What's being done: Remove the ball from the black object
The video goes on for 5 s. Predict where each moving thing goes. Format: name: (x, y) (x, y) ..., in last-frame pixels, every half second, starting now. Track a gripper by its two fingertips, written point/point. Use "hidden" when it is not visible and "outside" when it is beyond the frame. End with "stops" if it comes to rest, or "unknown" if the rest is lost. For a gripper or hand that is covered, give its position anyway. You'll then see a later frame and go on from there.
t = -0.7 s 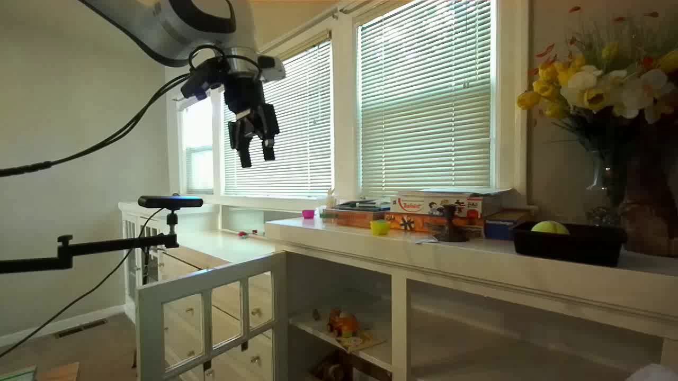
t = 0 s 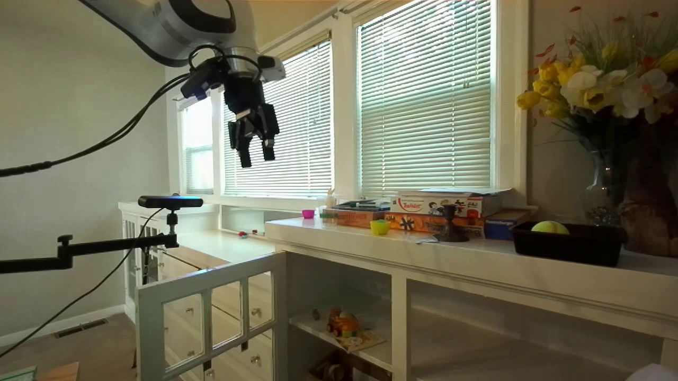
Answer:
gripper: (269, 161)/(248, 168) (272, 160)/(251, 167) (338, 139)/(316, 149) (410, 132)/(383, 143) (408, 132)/(380, 143) (455, 117)/(420, 130) (458, 138)/(421, 148) (522, 116)/(476, 129) (613, 151)/(553, 159) (593, 174)/(541, 176) (587, 201)/(537, 200)

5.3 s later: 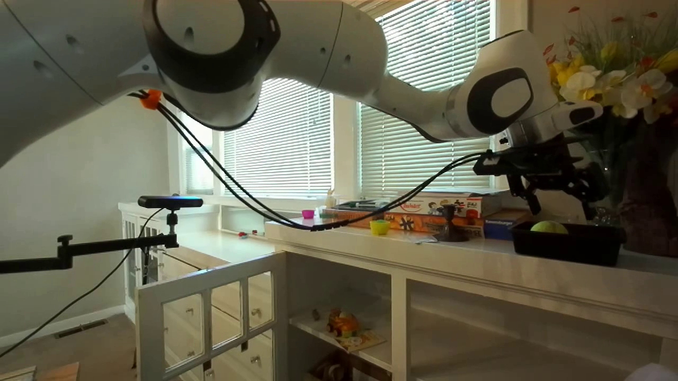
yellow-green tennis ball: (550, 238) (550, 238) (554, 228) (557, 218) (545, 192) (514, 182) (495, 198) (491, 219) (493, 229) stops
gripper: (590, 217)/(539, 213) (582, 232)/(532, 225) (575, 240)/(536, 233) (577, 234)/(542, 229) (574, 186)/(540, 187) (526, 175)/(498, 177) (506, 202)/(480, 200) (504, 223)/(478, 219) (508, 230)/(479, 225) (521, 151)/(483, 152) (488, 123)/(460, 127)

